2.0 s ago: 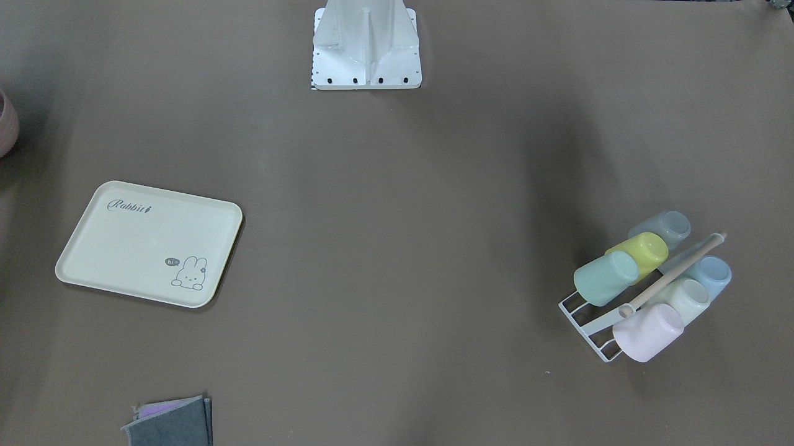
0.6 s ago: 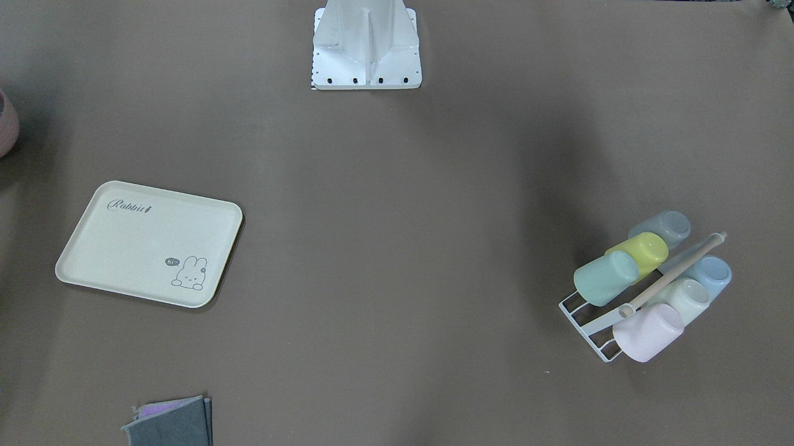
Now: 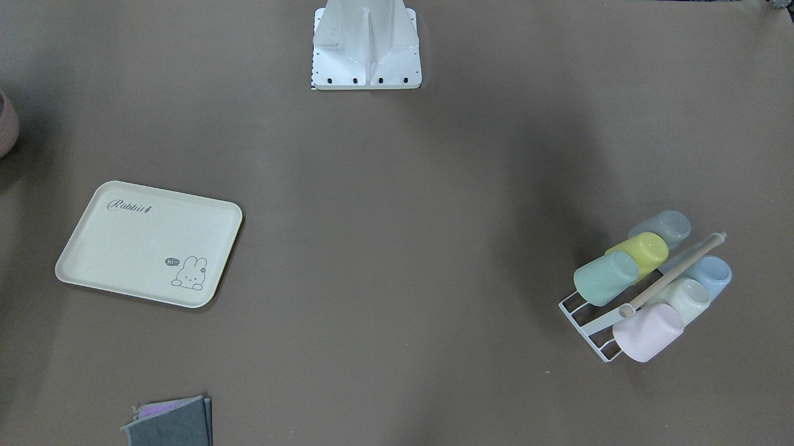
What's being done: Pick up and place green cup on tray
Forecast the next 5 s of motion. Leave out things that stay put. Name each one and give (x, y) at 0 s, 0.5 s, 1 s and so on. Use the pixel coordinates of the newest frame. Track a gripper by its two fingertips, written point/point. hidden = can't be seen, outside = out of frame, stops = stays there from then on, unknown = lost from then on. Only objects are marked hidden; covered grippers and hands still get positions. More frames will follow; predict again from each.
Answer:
cream tray with rabbit print: (149, 244) (149, 244) (149, 244) (149, 244) (152, 241) (156, 239) (165, 233) (227, 215) (289, 198) (339, 186) (352, 193)
robot's left gripper: outside outside/(763, 188) (769, 227)/(700, 202) (723, 247)/(684, 223) (676, 254)/(675, 235) (623, 253)/(644, 236) (605, 264)/(631, 248) (602, 273)/(627, 258) (595, 281)/(621, 264) (596, 288)/(623, 271) (597, 290)/(624, 272)
robot's right gripper: outside outside (68, 239)/(22, 232) (86, 245)/(44, 238) (90, 247)/(56, 242) (87, 241)/(78, 239) (87, 232)/(85, 232) (114, 221)/(113, 221) (207, 210)/(205, 210) (269, 204)/(268, 204) (289, 210)/(288, 210)

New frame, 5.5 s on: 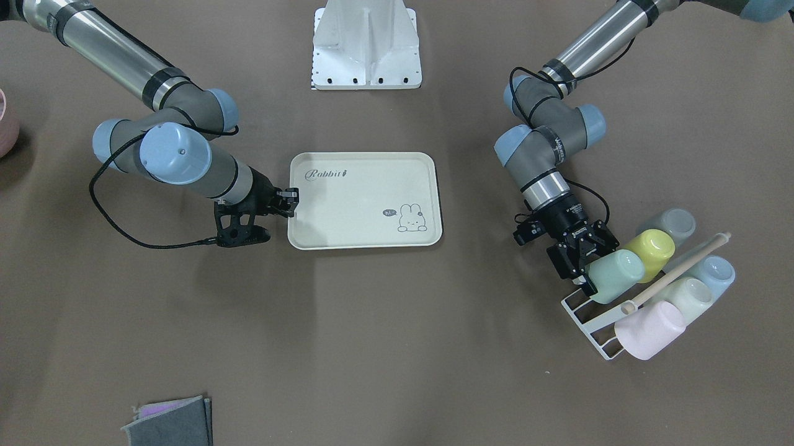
green cup: (614, 276) (616, 277) (617, 277) (619, 277) (626, 272) (633, 263) (637, 244) (640, 225) (608, 217) (556, 203) (499, 188)
robot's left gripper: (594, 294)/(621, 275) (595, 295)/(620, 277) (601, 296)/(620, 283) (603, 296)/(623, 282) (609, 292)/(632, 278) (618, 282)/(645, 269) (620, 270)/(650, 257) (617, 245)/(648, 236) (587, 229)/(613, 230) (520, 208)/(541, 219) (468, 184)/(477, 196)
robot's right gripper: (293, 213)/(292, 213) (301, 210)/(299, 210) (304, 208)/(302, 208) (288, 214)/(264, 217) (152, 223)/(114, 225) outside outside outside outside stops

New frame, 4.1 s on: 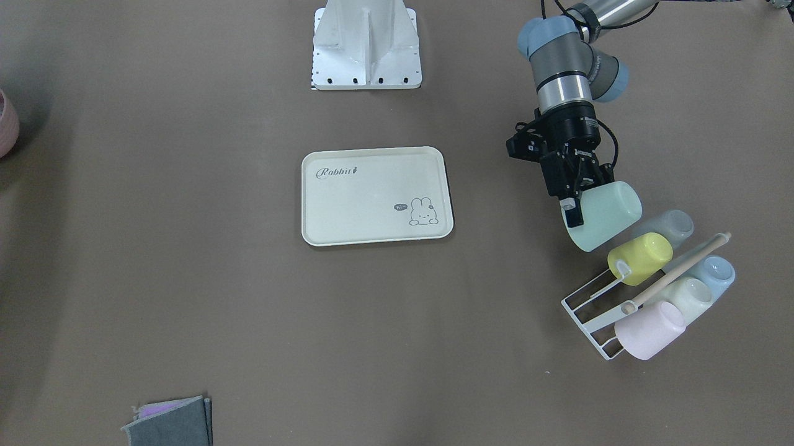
green cup: (602, 216) (545, 200) (488, 185) (441, 174) (399, 164) (373, 162) (365, 170) (365, 170) (366, 170) (366, 174) (367, 180)
robot's left gripper: (576, 226)/(601, 229) (509, 204)/(528, 215) (461, 181)/(467, 192) (432, 169)/(426, 166) (390, 160)/(379, 141) (366, 183)/(356, 159) (362, 184)/(352, 157) (364, 180)/(355, 153) (365, 183)/(355, 155) (364, 186)/(355, 159) (365, 193)/(355, 166)

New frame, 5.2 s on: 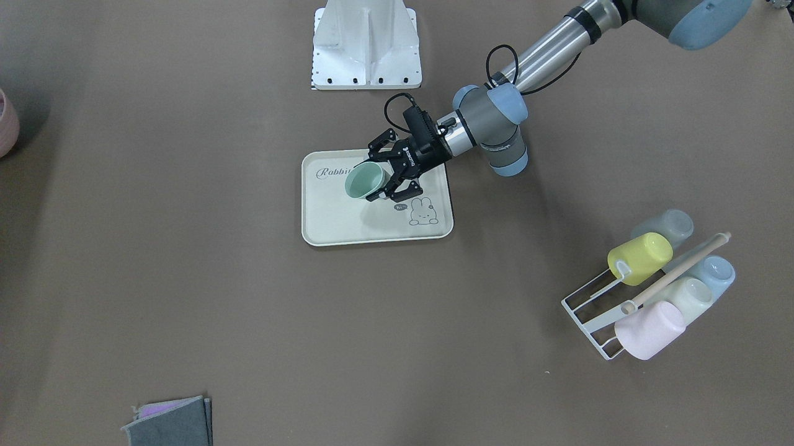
green cup: (367, 182) (380, 186) (393, 191) (406, 195) stops
robot's left gripper: (367, 196)/(356, 170) (382, 208)/(371, 183) (412, 212)/(396, 178) (406, 198)/(390, 164) (396, 201)/(375, 167) (450, 247)/(415, 216) (565, 258)/(512, 234) (701, 263)/(629, 243) outside/(757, 230) outside outside

